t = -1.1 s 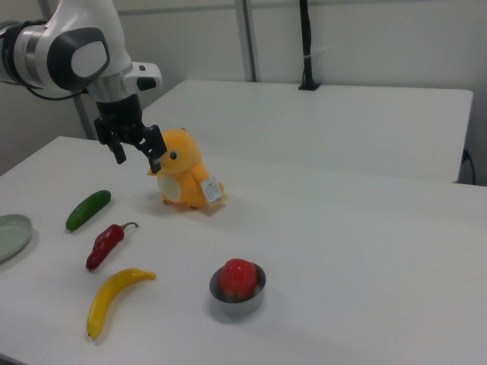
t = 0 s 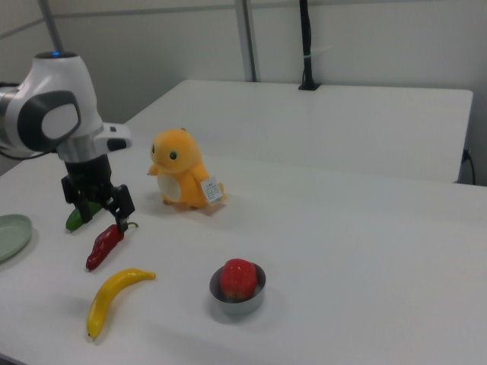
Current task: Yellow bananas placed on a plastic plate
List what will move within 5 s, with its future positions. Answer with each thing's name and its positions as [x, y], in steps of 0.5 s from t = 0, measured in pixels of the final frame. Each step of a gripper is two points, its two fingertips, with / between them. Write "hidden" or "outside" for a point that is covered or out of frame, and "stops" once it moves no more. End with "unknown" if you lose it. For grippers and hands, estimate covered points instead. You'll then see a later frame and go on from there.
yellow banana: [113, 294] [113, 294] [113, 294] [112, 287] [112, 270] [88, 243] [37, 204] [10, 194] [9, 214] [8, 229] [8, 229]
gripper: [123, 230]/[91, 221] [117, 275]/[84, 267] [118, 296]/[85, 288] [109, 300]/[95, 297] [109, 288]/[100, 286] [112, 236]/[102, 234] [22, 187]/[14, 184] outside outside outside [23, 190]/outside

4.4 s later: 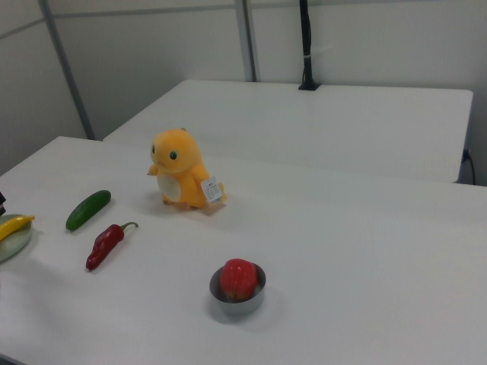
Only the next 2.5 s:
gripper: outside [15, 192]/outside [64, 179]/[37, 178] [90, 176]/[65, 170] [150, 184]/[123, 175] [158, 188]/[131, 178]

